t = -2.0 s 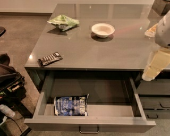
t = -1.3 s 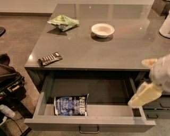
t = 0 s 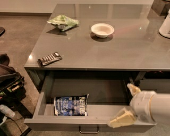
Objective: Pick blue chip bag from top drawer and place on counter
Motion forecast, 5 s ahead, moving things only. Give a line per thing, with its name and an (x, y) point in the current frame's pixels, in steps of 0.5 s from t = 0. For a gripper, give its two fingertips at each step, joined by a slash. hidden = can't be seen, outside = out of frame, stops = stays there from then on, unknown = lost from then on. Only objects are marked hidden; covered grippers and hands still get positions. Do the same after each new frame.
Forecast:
robot gripper: (109, 124)/(129, 85) (105, 122)/(126, 84) (98, 120)/(118, 84) (87, 116)/(105, 84) (83, 116)/(101, 85) (82, 115)/(100, 84) (78, 110)/(97, 81) (76, 108)/(94, 80) (74, 109)/(92, 81) (73, 109)/(91, 82) (71, 110)/(88, 82)

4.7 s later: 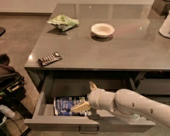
robot gripper: (72, 110)/(90, 82) (70, 110)/(87, 82) (68, 111)/(84, 82) (67, 112)/(83, 83) (65, 115)/(81, 85) (64, 116)/(79, 87) (62, 117)/(76, 88) (62, 112)/(72, 93) (65, 105)/(68, 98) (65, 104)/(68, 99) (66, 102)/(68, 99)

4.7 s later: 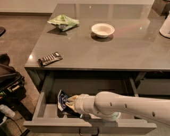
blue chip bag: (69, 105) (71, 104) (75, 103) (83, 95) (85, 92) (86, 86) (89, 66) (87, 54) (86, 42) (86, 45) (86, 48)
robot gripper: (66, 103)/(67, 100) (67, 102)/(69, 98) (70, 100)/(71, 96) (78, 91)/(79, 87) (79, 88)/(80, 83) (80, 81)/(81, 77) (83, 61)/(84, 56) (83, 50)/(84, 45) (82, 38)/(83, 34) (82, 40)/(83, 36) (83, 42)/(84, 38)

